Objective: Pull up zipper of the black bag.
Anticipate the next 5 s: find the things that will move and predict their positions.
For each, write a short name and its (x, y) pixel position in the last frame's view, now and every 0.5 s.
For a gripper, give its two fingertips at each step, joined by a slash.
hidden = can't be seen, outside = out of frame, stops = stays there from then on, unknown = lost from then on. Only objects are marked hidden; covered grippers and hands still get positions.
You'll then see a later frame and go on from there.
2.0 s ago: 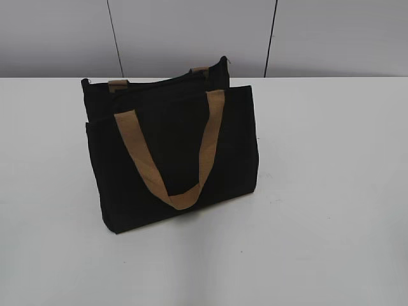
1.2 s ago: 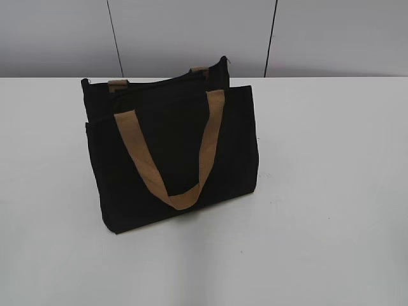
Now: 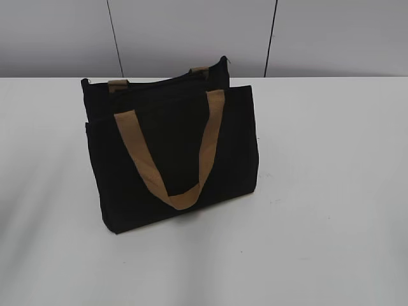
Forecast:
metal zipper pull with ring: hidden hidden hidden hidden hidden hidden hidden hidden hidden (73, 97) (85, 101)
robot's left gripper: outside outside/(18, 111) (43, 154)/(70, 158) (76, 174)/(99, 182) (74, 180)/(97, 187) (94, 154)/(115, 162) (99, 158)/(117, 166) (104, 161)/(115, 165) (105, 151)/(106, 151) (76, 105)/(77, 106) (64, 85)/(66, 85)

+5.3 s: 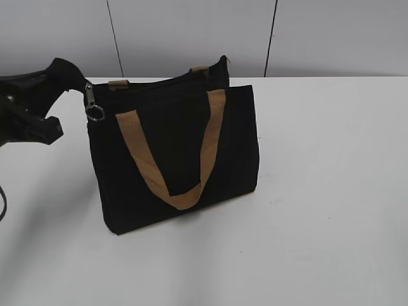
metal zipper pull with ring: (93, 104) (92, 103) (91, 102) (91, 99) (91, 95) (90, 93) (89, 92) (89, 91) (90, 92) (88, 92) (86, 92)
robot's left gripper: (60, 78)/(61, 78) (56, 73)/(57, 73) (50, 82)/(51, 82) (48, 74)/(50, 74) (46, 65)/(48, 66) stops
robot's right gripper: outside outside (372, 221)/(384, 197) (233, 141)/(242, 122) (118, 105)/(128, 87) (97, 119)/(107, 104) (94, 109)/(106, 96) (94, 107)/(104, 96) (95, 107)/(105, 96) (91, 107)/(102, 98) (92, 104)/(100, 98)

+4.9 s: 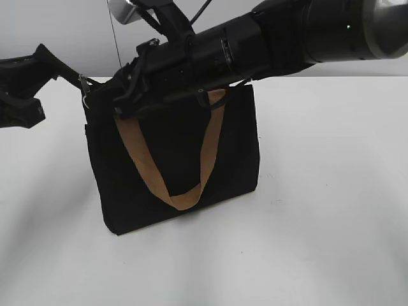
metal zipper pull with ring: (85, 92) (87, 92) (89, 95) (91, 99) (94, 94) (102, 94) (110, 95) (160, 84) (206, 76) (214, 78) (210, 82)
robot's left gripper: (47, 64)/(48, 65) (47, 64)/(48, 65) (52, 91)/(53, 91) (53, 118)/(55, 119) (53, 132)/(54, 133) (51, 142)/(53, 142) (31, 144)/(32, 144) (31, 142)/(32, 143) (30, 143)/(32, 143) (30, 143)/(31, 143) (19, 152)/(46, 154)
robot's right gripper: (91, 103)/(100, 96) (99, 104)/(101, 102) (100, 103)/(100, 103) (105, 97)/(105, 97) (113, 90)/(113, 90) (124, 87)/(124, 87) (130, 89)/(130, 89) (178, 73)/(178, 73) (226, 75)/(226, 75) (229, 77)/(230, 77) (231, 67)/(245, 62)

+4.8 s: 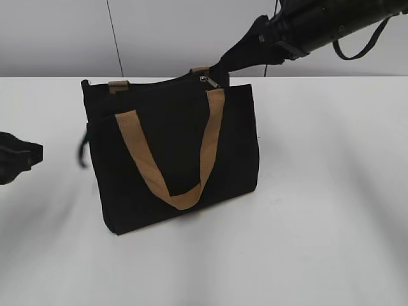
robot's left gripper: (20, 150)/(41, 153) (10, 162)/(39, 164) outside outside outside stops
robot's right gripper: (226, 65)/(239, 61) (250, 86)/(265, 80) (307, 123)/(324, 109) outside outside stops

